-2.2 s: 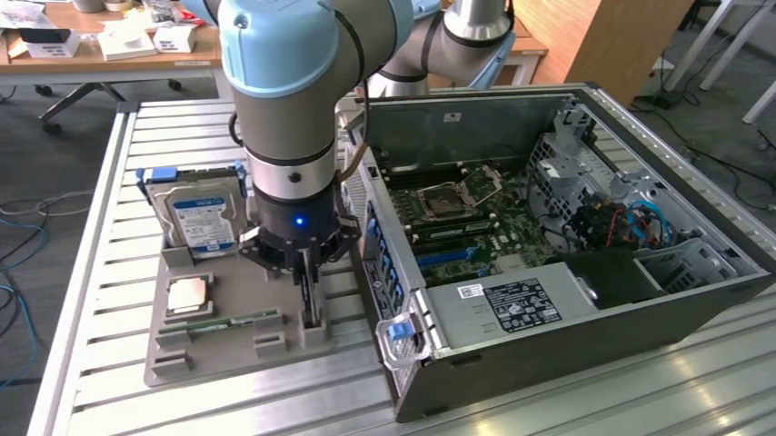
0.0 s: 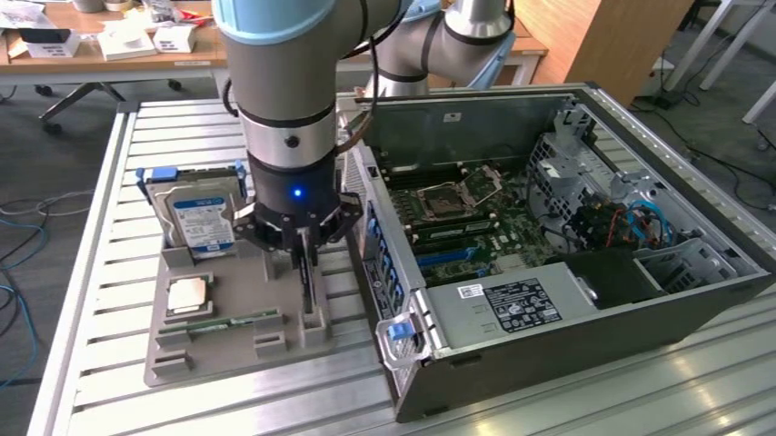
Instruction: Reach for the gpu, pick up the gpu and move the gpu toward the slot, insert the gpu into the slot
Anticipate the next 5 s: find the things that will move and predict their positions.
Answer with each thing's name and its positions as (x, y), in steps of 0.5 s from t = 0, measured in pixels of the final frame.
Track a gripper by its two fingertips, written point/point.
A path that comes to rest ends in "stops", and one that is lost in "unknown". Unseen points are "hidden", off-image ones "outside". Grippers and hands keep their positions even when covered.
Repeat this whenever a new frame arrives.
graphics card: (304, 258) (303, 247) (302, 237) (301, 223) (300, 208) (300, 193) (299, 178) (298, 163) (297, 150) (297, 142) (300, 142)
gripper: (312, 261)/(298, 263) (312, 251)/(297, 253) (311, 239)/(296, 241) (310, 226)/(295, 228) (309, 211)/(293, 213) (308, 196)/(292, 198) (308, 181)/(290, 183) (307, 165)/(289, 167) (306, 152)/(287, 153) (306, 145)/(287, 147) (307, 145)/(288, 147)

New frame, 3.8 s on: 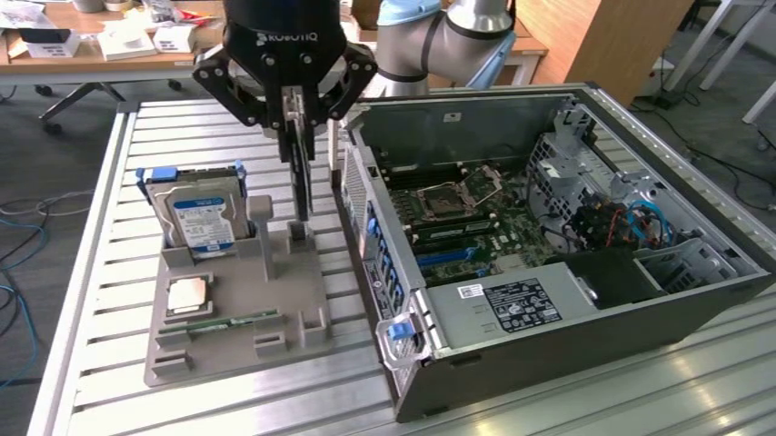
graphics card: (297, 154) (297, 145) (299, 142) (302, 142) (315, 140) (336, 138) (361, 136) (386, 134) (406, 132) (423, 131) (441, 130)
gripper: (306, 156)/(288, 158) (306, 147)/(287, 149) (306, 145)/(287, 147) (311, 145)/(292, 147) (322, 144)/(303, 145) (337, 142)/(318, 144) (367, 139)/(349, 141) (390, 137)/(373, 139) (412, 135)/(396, 136) (433, 133)/(417, 134) (451, 131)/(436, 133)

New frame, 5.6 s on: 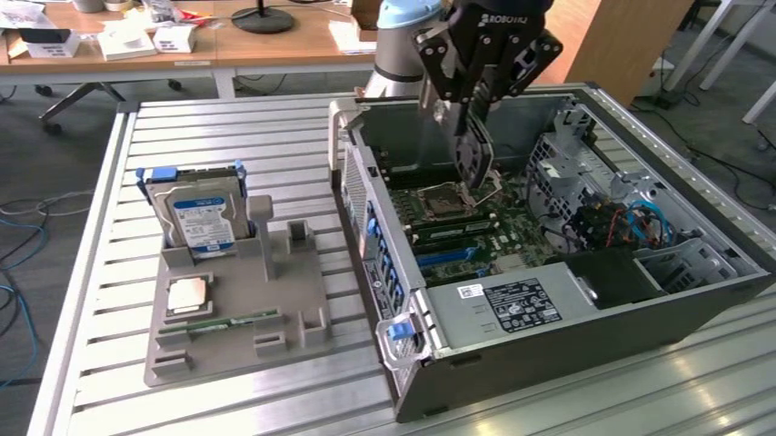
graphics card: (462, 128) (476, 127) (490, 125) (504, 123) (518, 121) (534, 119) (551, 116) (565, 114) (580, 112) (593, 110) (598, 110)
gripper: (470, 129)/(455, 131) (484, 128)/(469, 129) (500, 126)/(485, 128) (514, 125)/(500, 126) (529, 124)/(515, 125) (545, 122)/(532, 123) (563, 121)/(549, 122) (579, 119)/(567, 120) (596, 118)/(583, 119) (606, 117)/(593, 118) (612, 116)/(600, 117)

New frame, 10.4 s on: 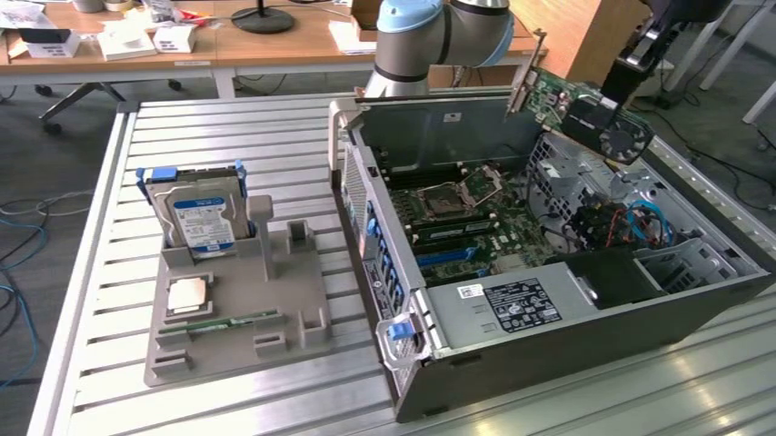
graphics card: (582, 113) (579, 114) (577, 116) (575, 117) (574, 119) (573, 120) (572, 122) (572, 124) stops
gripper: (603, 116)/(599, 121) (602, 116)/(598, 122) (600, 117)/(598, 124) (599, 117)/(598, 125) (598, 118)/(598, 126) (597, 119)/(598, 127) (596, 119)/(598, 128) (594, 121)/(598, 129) stops

